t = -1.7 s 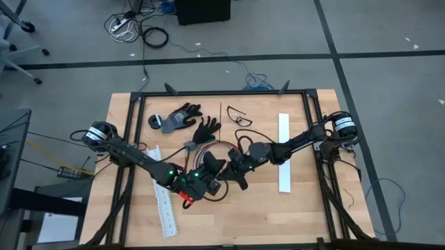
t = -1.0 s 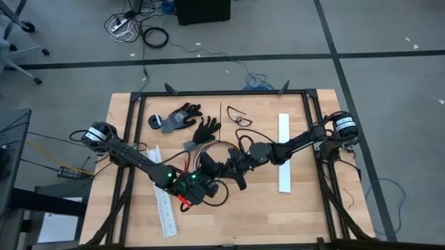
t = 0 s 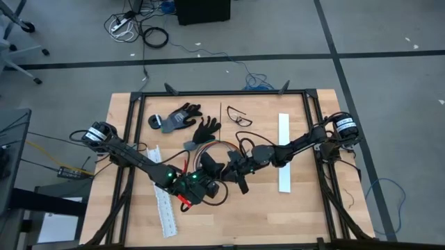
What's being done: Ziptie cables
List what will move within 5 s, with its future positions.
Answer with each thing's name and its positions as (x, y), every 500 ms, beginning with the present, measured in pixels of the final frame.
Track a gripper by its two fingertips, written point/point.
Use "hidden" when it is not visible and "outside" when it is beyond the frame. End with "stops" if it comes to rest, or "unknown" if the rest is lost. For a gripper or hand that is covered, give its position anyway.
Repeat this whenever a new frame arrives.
robot's left gripper: (224, 165)/(224, 165) (225, 165)/(225, 165) (225, 165)/(225, 165) (224, 165)/(224, 165) (222, 165)/(222, 165) (220, 163)/(220, 163) (216, 162)/(216, 162) (217, 169)/(217, 169) (221, 173)/(221, 173) (224, 170)/(224, 170) (225, 170)/(225, 170)
robot's right gripper: (216, 179)/(215, 178) (216, 181)/(216, 181) (216, 182)/(216, 179) (217, 183)/(214, 176) (219, 187)/(215, 179) (221, 186)/(218, 176) (222, 178)/(220, 166) (225, 176)/(225, 165) (222, 172)/(222, 162) (222, 170)/(220, 160) (221, 167)/(220, 160)

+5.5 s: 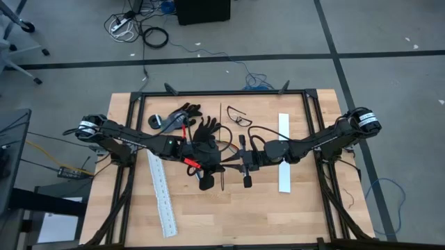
black zip tie: (222, 177) (222, 176) (223, 173) (224, 172) (225, 172) (223, 170) (222, 169) stops
robot's left gripper: (225, 170)/(225, 170) (225, 168)/(225, 168) (223, 167)/(222, 172) (221, 156)/(221, 163) (221, 156)/(222, 163) (222, 155)/(222, 163) (223, 156)/(223, 162) stops
robot's right gripper: (221, 165)/(221, 162) (221, 164)/(221, 164) (221, 163)/(221, 163) (221, 161)/(221, 161) (221, 161)/(221, 161) (221, 160)/(221, 160) (221, 159)/(221, 159) stops

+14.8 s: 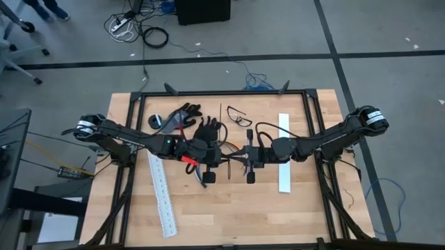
black zip tie: (229, 168) (220, 163) (211, 158) (202, 155) (191, 162) (184, 165) (182, 165) (182, 164) (184, 167) (191, 177) (196, 182)
robot's left gripper: (230, 158)/(230, 159) (230, 159)/(230, 159) (225, 154)/(225, 154) (195, 133)/(195, 133) (184, 147)/(184, 147) (175, 154)/(175, 154) (174, 153)/(174, 153) (174, 153)/(174, 153) (176, 153)/(176, 153) (185, 164)/(185, 164) (189, 171)/(189, 171)
robot's right gripper: (226, 156)/(226, 156) (226, 157)/(226, 157) (228, 164)/(228, 156) (228, 165)/(229, 155) (217, 172)/(213, 165) (199, 175)/(194, 171) (203, 174)/(198, 173) (202, 185)/(199, 184) (195, 173)/(195, 173) (196, 150)/(196, 150) (203, 161)/(203, 161)

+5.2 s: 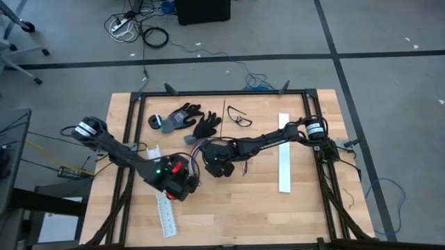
robot's left gripper: (189, 171)/(189, 171) (187, 163)/(187, 163) (181, 153)/(181, 153) (183, 147)/(183, 147) (180, 147)/(180, 147) (185, 151)/(185, 151) (188, 152)/(188, 152) stops
robot's right gripper: (206, 161)/(206, 161) (207, 165)/(207, 165) (207, 164)/(207, 164) (213, 169)/(213, 168) (213, 147)/(213, 147) (218, 164)/(210, 158) (212, 149)/(207, 142) (199, 151)/(194, 145) (193, 155)/(188, 150) (190, 154)/(187, 149) (187, 149)/(187, 149)

